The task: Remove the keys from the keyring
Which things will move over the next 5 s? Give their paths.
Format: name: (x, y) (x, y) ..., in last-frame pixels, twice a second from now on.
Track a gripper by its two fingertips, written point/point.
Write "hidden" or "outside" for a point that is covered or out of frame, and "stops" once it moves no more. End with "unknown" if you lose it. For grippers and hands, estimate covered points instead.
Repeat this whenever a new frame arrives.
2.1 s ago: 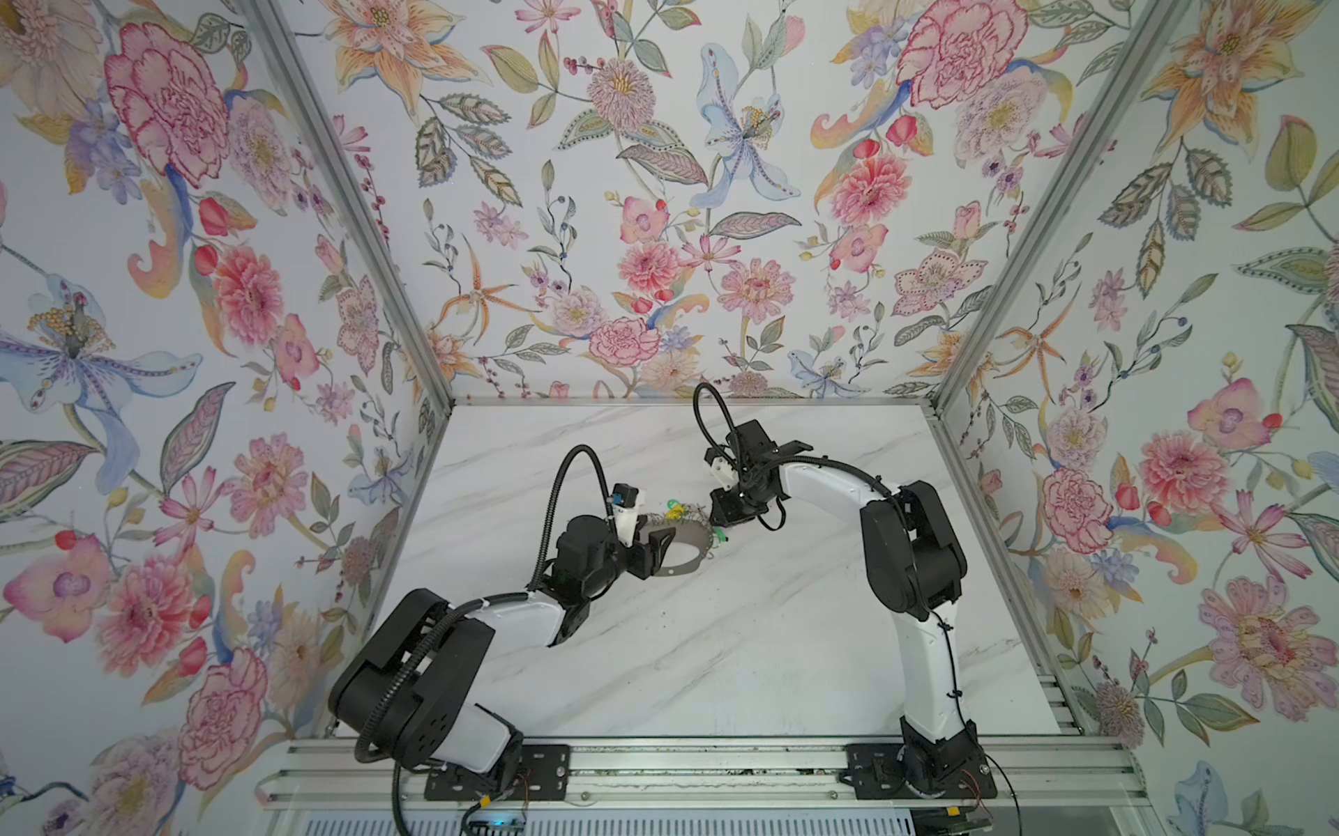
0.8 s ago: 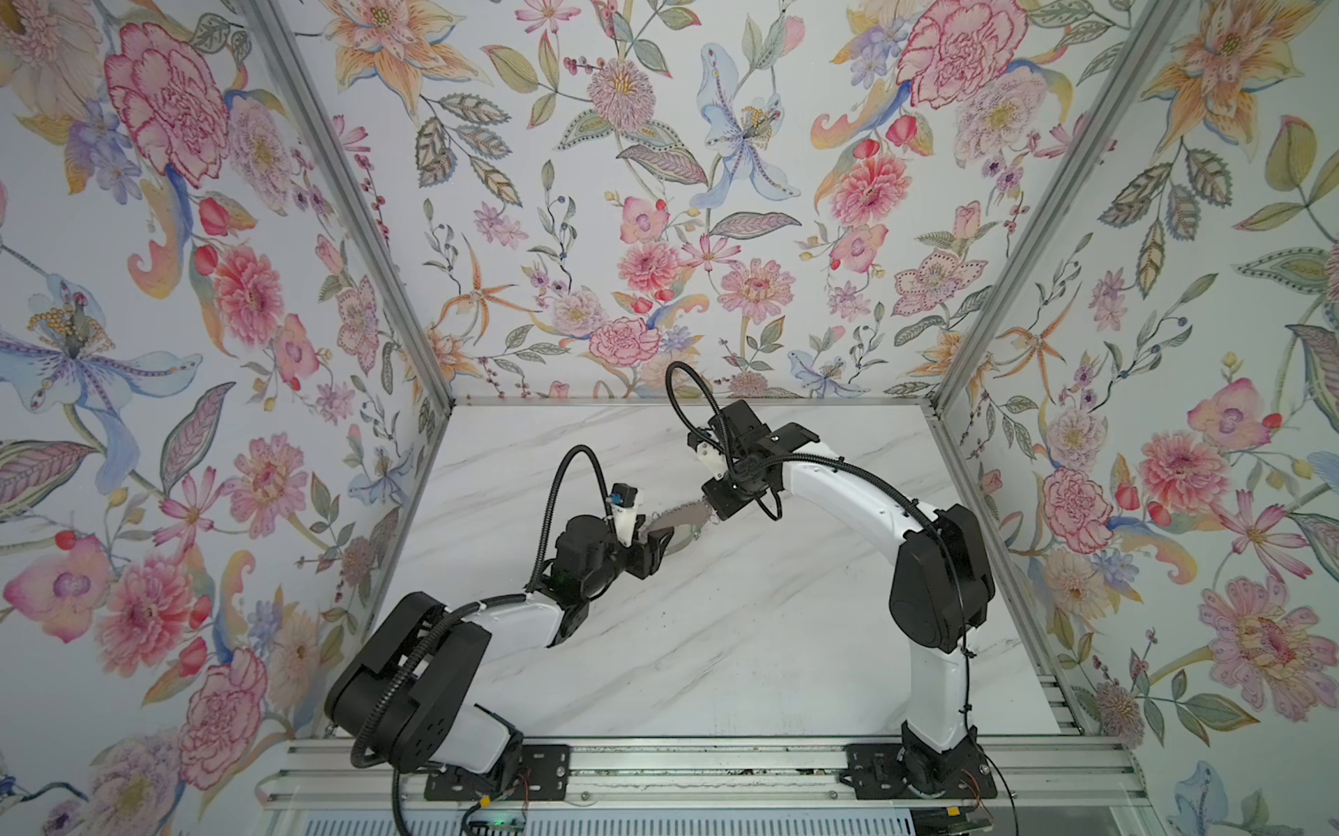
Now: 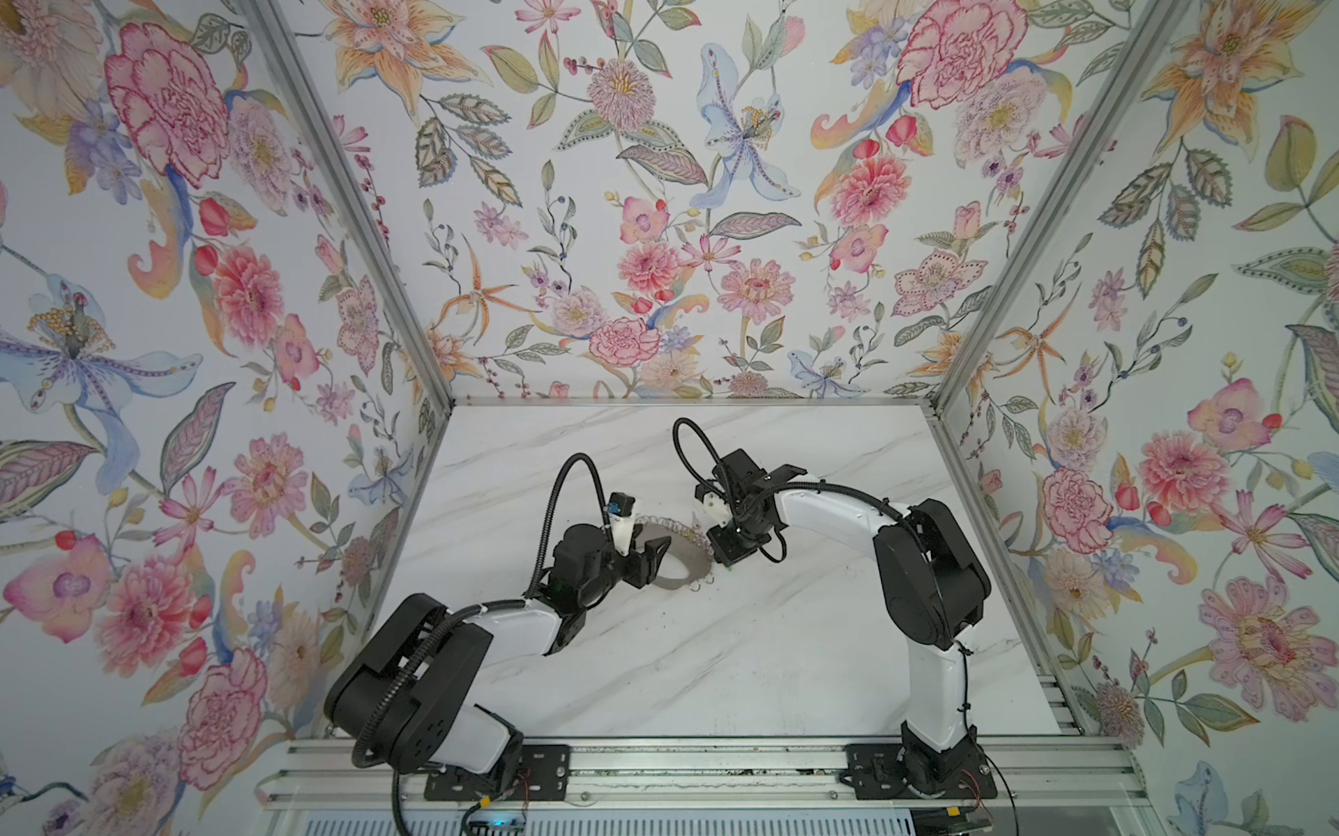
key with green tag: (716, 560) (718, 566) (720, 564) (726, 549) (726, 537) (716, 531) (707, 526) (700, 522) stops
robot's left gripper: (642, 527)/(668, 539) (642, 528)/(668, 540) (642, 528)/(668, 540) (643, 528)/(669, 540) (662, 514)/(683, 526) (681, 521)/(703, 535) (663, 501)/(688, 514) (662, 508)/(688, 522) (663, 510)/(689, 526) (648, 509)/(675, 527) (653, 508)/(677, 525)
robot's right gripper: (716, 559)/(719, 558) (717, 568)/(726, 564) (725, 565)/(725, 565) (730, 530)/(730, 530) (720, 523)/(720, 523) (711, 513)/(711, 513) (708, 512)/(708, 512) (702, 515)/(702, 515) stops

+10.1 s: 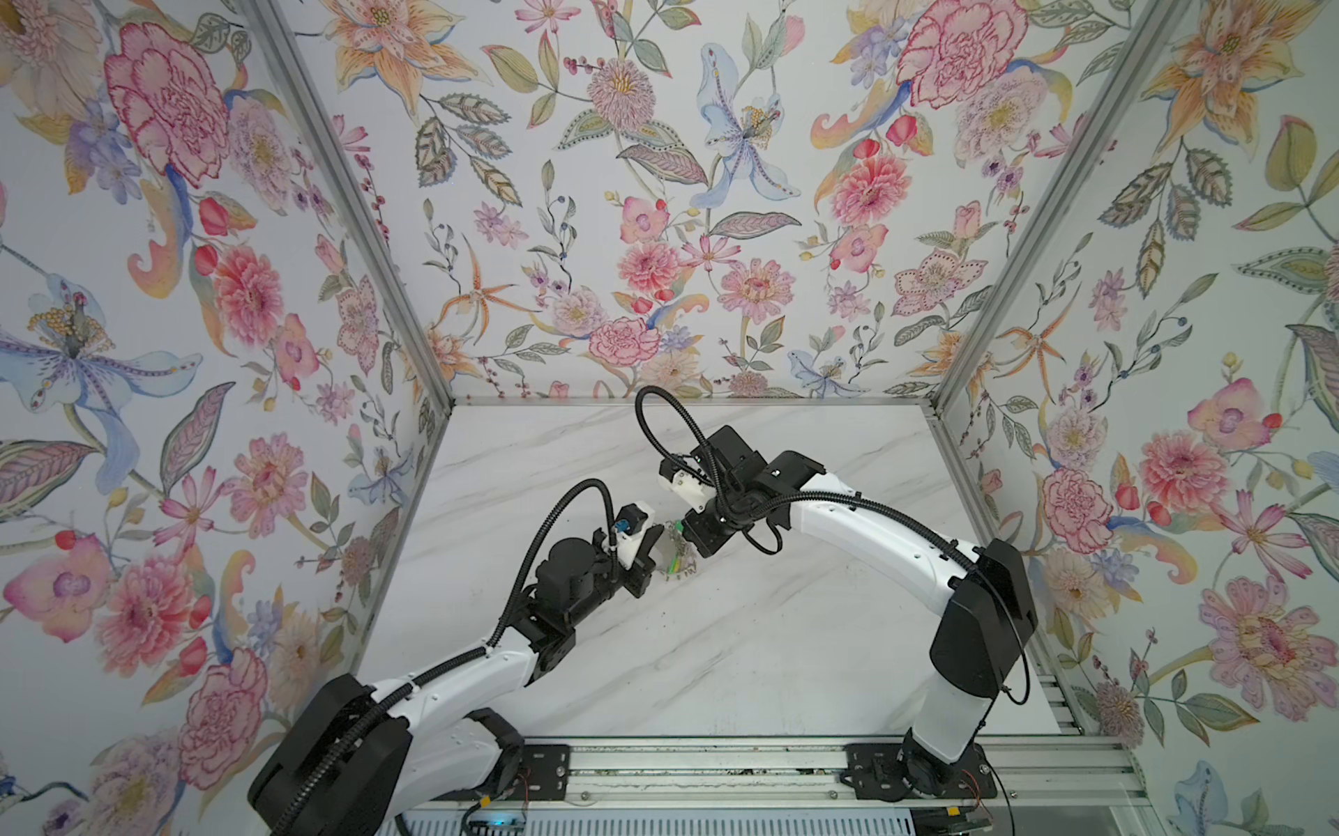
key with green tag: (678, 531) (674, 536) (667, 535) (659, 553) (655, 550) (658, 554) (675, 531) (673, 523) (675, 521) (688, 516) (712, 509)
key with yellow tag: (674, 564) (674, 563) (669, 567) (659, 573) (662, 590) (669, 591) (687, 569) (680, 566) (669, 551) (669, 568) (673, 574)
robot's left gripper: (662, 528)/(662, 528) (659, 528)/(660, 528) (649, 529)/(649, 529) (643, 523)/(643, 523) (645, 505)/(645, 505) (642, 504)/(643, 504) (647, 522)/(665, 535) (662, 514)/(677, 528) (669, 523)/(669, 524) stops

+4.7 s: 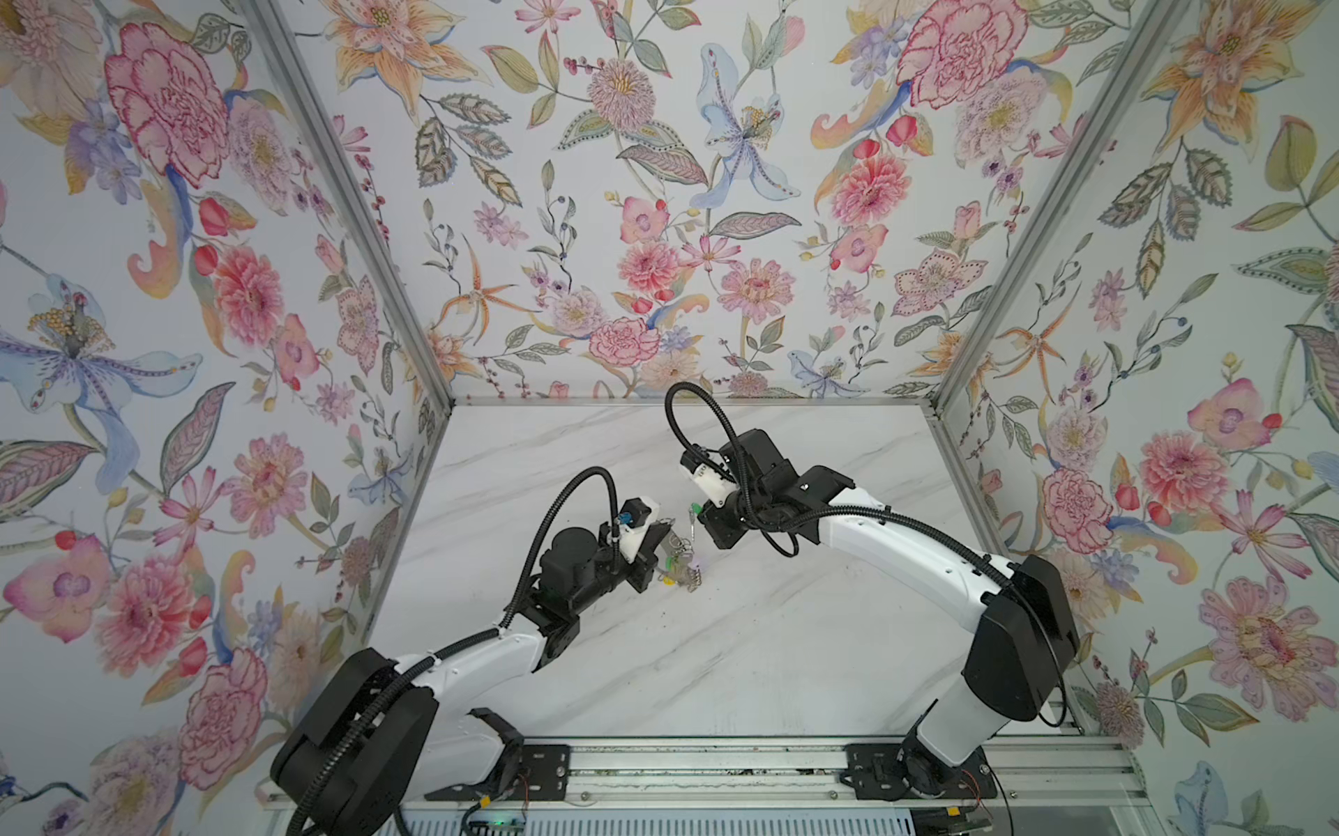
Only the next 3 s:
large metal keyring plate with small rings: (674, 554) (669, 552) (651, 550) (646, 547) stops
key with green tag: (695, 514) (724, 506) (768, 548) (781, 550) stops
key with yellow tag: (669, 579) (676, 571) (681, 568) stops
robot's left gripper: (669, 527)/(669, 527) (662, 523)/(662, 523) (626, 517)/(626, 517) (601, 538)/(613, 541) (543, 510)/(591, 511) (467, 522)/(525, 505) (457, 538)/(513, 524)
robot's right gripper: (700, 519)/(700, 519) (727, 514)/(727, 514) (785, 553)/(787, 553) (794, 544)/(810, 542) (854, 511)/(879, 513) (881, 513)/(911, 518) (878, 512)/(909, 516)

